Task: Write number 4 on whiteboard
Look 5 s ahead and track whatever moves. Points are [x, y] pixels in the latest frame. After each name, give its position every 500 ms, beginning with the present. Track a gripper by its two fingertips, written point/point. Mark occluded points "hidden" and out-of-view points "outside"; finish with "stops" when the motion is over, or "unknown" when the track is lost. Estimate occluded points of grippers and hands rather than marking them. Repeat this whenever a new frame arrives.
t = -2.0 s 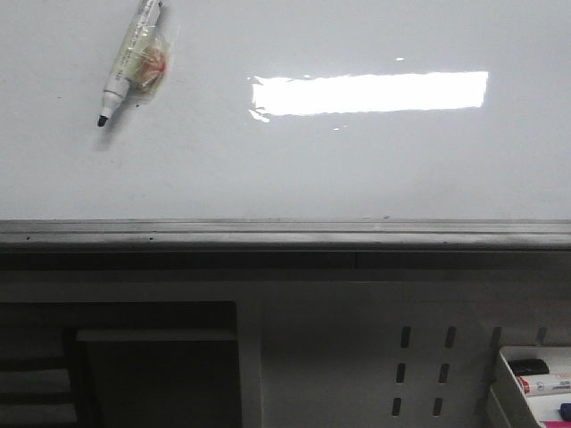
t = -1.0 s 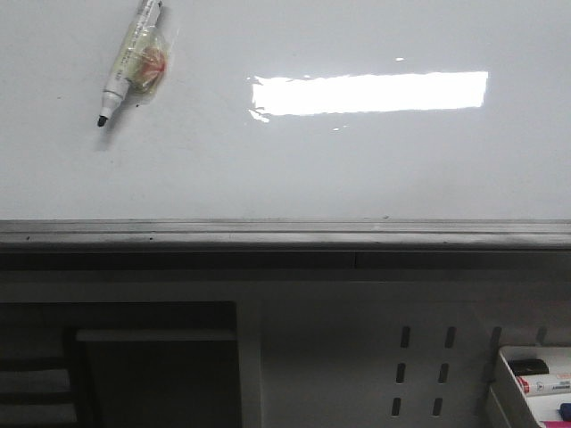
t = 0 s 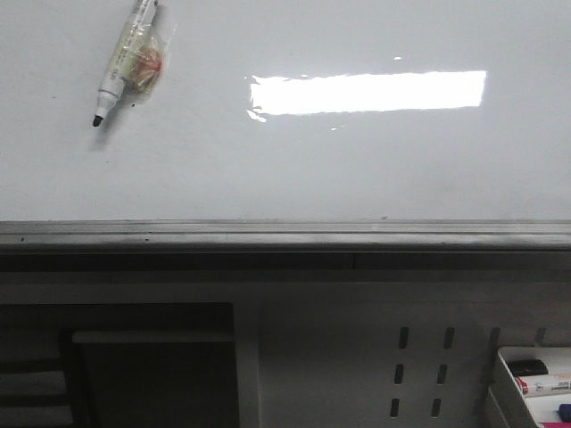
black marker with taped red magnet: [129, 59] [134, 59] [134, 59] [134, 59] [134, 58] [135, 57] [146, 42] [258, 57] [292, 58] [294, 51] [296, 45]
left gripper: outside outside [77, 16]/[62, 0] [126, 53]/[114, 22] [145, 68]/[133, 37] [143, 68]/[132, 47] [158, 57]/[143, 43] [259, 94]/[239, 62] [290, 96]/[268, 63] [294, 86]/[272, 55] [299, 77]/[277, 46]
right gripper: outside outside outside outside outside outside [524, 11]/[534, 0] [437, 23]/[446, 0] [387, 19]/[389, 0] [369, 24]/[360, 0] [350, 29]/[332, 0]

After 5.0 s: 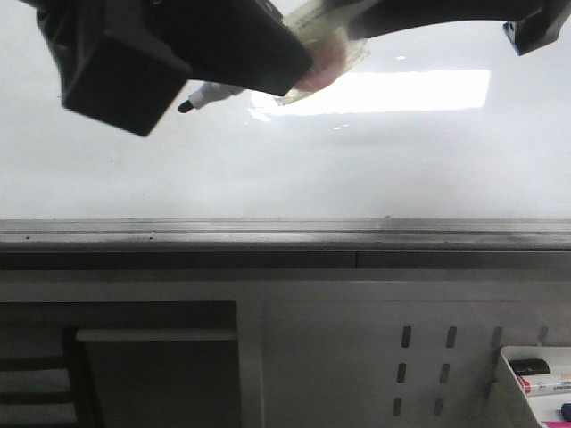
black marker with taped red magnet: [296, 45] [305, 40] [314, 36] [322, 39] [327, 72] [332, 105] [330, 119] [305, 58] [289, 24] [284, 35] [285, 39]
left gripper: [299, 77]/[277, 46] outside outside outside outside outside outside outside [295, 54]/[256, 8] [293, 49]/[264, 21] [293, 54]/[265, 25]
right gripper: [350, 29]/[332, 0] [346, 27]/[329, 3] [342, 26]/[326, 6] [340, 32]/[324, 15] [342, 65]/[327, 47] [344, 98]/[330, 78] [347, 110]/[331, 86] [348, 40]/[328, 14] [346, 4]/[328, 0] [345, 5]/[330, 0] [350, 5]/[340, 0]

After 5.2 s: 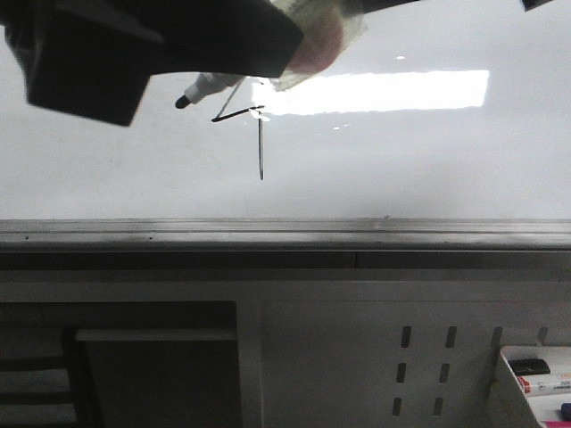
black marker with taped red magnet: [285, 41] [162, 0] [135, 32] [114, 62] [119, 71] stops
left gripper: [293, 55]/[266, 27] [180, 0]/[156, 0] [148, 36]/[131, 27] [125, 71]/[112, 55] [130, 81]/[117, 63] [132, 82]/[118, 63] [133, 39]/[108, 21] outside outside outside outside

